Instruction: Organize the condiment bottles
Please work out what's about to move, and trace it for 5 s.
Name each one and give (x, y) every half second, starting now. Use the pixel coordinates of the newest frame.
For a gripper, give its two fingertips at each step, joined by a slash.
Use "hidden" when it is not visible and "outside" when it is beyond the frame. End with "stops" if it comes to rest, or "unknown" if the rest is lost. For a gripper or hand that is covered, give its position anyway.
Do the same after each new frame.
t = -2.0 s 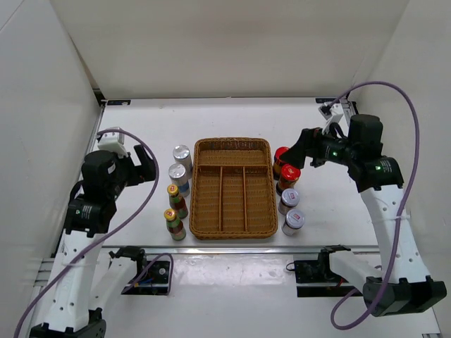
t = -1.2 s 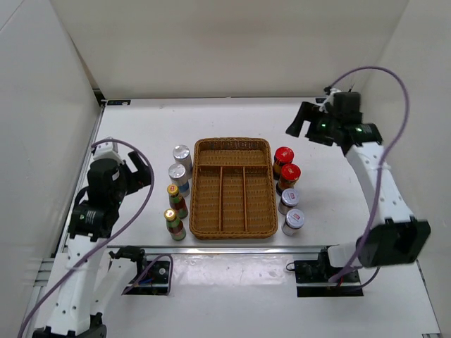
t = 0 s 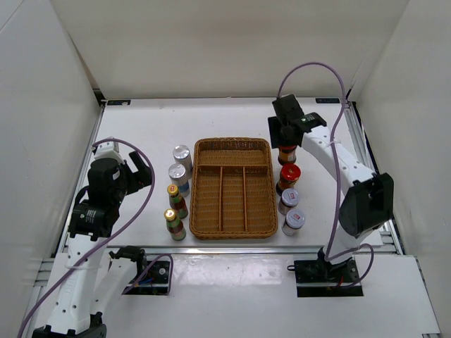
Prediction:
red-lidded sauce jar: (287, 151) (271, 151) (255, 151) stops
red-lidded sauce jar: (288, 178) (288, 178) (288, 178) (288, 178) (288, 178) (288, 178) (288, 178) (288, 178) (291, 142) (242, 122) (217, 139)
robot's right gripper: (278, 144)/(296, 141) (250, 140)/(267, 134) (244, 149)/(264, 143) (278, 130)/(306, 128) (286, 169)/(311, 172) (285, 169)/(309, 172) (280, 173)/(303, 175) (281, 177)/(299, 177) (287, 143)/(307, 142) (232, 105)/(252, 99) (205, 135)/(222, 127)

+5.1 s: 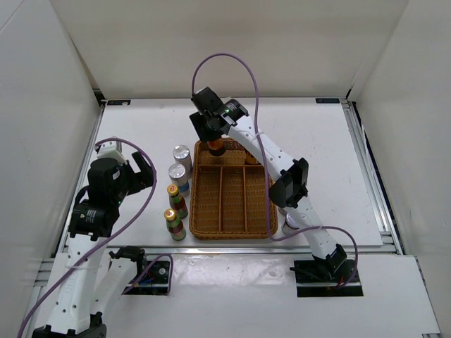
small white-lidded jar: (288, 201) (288, 201) (288, 201) (288, 201) (288, 201) (288, 201) (288, 201) (288, 192) (288, 177) (266, 183) (258, 188)
robot's right gripper: (206, 138)/(222, 130) (208, 152)/(224, 146) (210, 149)/(230, 144) (222, 109)/(249, 102) (289, 171)/(316, 172) (279, 183)/(304, 186) (281, 197)/(300, 199) (284, 200)/(301, 203) (284, 181)/(302, 183) (258, 185)/(276, 183) (248, 192)/(267, 188)

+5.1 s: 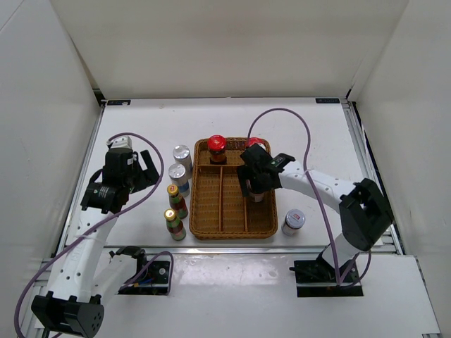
small white-lidded jar: (293, 222) (293, 222) (293, 222) (293, 222) hidden hidden (256, 212) stops
robot's left gripper: (133, 182)/(157, 174) (133, 182)/(157, 174) (134, 182)/(158, 174) (135, 182)/(159, 174) (135, 182)/(159, 174) (135, 182)/(159, 174) (135, 182)/(159, 174) (132, 178)/(156, 170) (152, 145)/(176, 143) (167, 144)/(188, 145) (173, 149)/(190, 150)
robot's right gripper: (246, 192)/(268, 187) (270, 193)/(297, 191) (281, 222)/(306, 226) (288, 222)/(306, 227) (263, 206)/(281, 206) (250, 207)/(267, 206) (247, 219)/(271, 214) (267, 202)/(294, 197) (298, 203)/(325, 200) (295, 202)/(322, 198) (294, 203)/(321, 198)

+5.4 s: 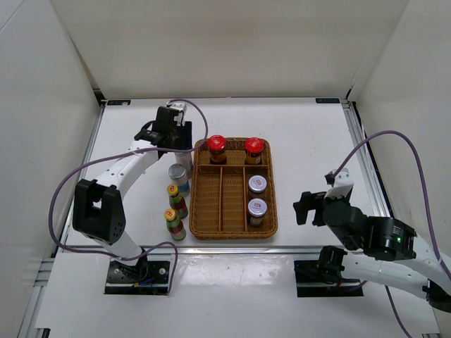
silver-capped shaker: (183, 161) (197, 163) (213, 165) (229, 167) (234, 170) stops
silver-capped shaker with blue label: (179, 180) (179, 180) (179, 180) (179, 180) (179, 180) (179, 180) (179, 180) (179, 180) (177, 176) (198, 175) (229, 177)
robot's left gripper: (176, 146)/(191, 147) (173, 132)/(190, 133) (207, 135)/(225, 139) (223, 153)/(239, 158) (230, 157)/(246, 162) (212, 141)/(237, 149) (159, 163)/(184, 164) (163, 176)/(187, 176) (169, 175)/(185, 175) (179, 146)/(197, 148) (217, 174)/(235, 180)
robot's right gripper: (294, 203)/(321, 198) (294, 203)/(321, 198) (292, 204)/(320, 199) (290, 205)/(317, 199) (288, 205)/(316, 199) (287, 206)/(314, 200) (285, 209)/(311, 201) stops

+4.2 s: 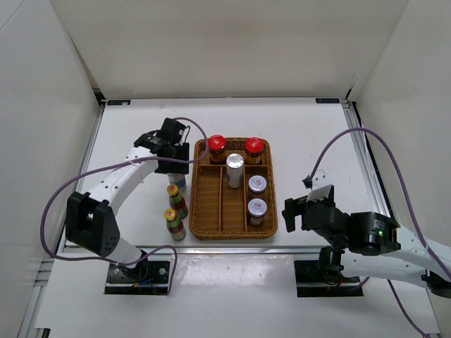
silver-capped shaker with blue label: (176, 174) (211, 175) (230, 181) (234, 194) stops
yellow-capped sauce bottle: (178, 201) (178, 201) (178, 201) (178, 201) (178, 201) (178, 201) (178, 201) (178, 201) (178, 199) (179, 178) (196, 169)
robot's left gripper: (167, 172)/(184, 173) (191, 147)/(210, 150) (221, 184)/(237, 190) (226, 188)/(242, 195) (216, 176)/(240, 185) (155, 186)/(183, 191) (159, 188)/(184, 190) (168, 185)/(189, 187) (170, 186)/(180, 186) (170, 164)/(181, 165) (193, 148)/(203, 150)

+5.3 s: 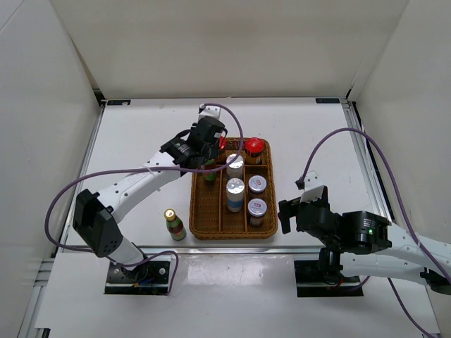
yellow-capped sauce bottle: (175, 225) (175, 225) (175, 225) (175, 225) (176, 224) (181, 203) (196, 187) (206, 191) stops
robot's left gripper: (203, 146)/(213, 147) (198, 147)/(220, 150) (177, 149)/(203, 150) (162, 207)/(186, 204) (168, 212)/(180, 210) (162, 188)/(175, 187) (196, 173)/(207, 175) (201, 180)/(212, 182) (197, 173)/(221, 177) (123, 162)/(154, 161) (96, 180)/(127, 177)

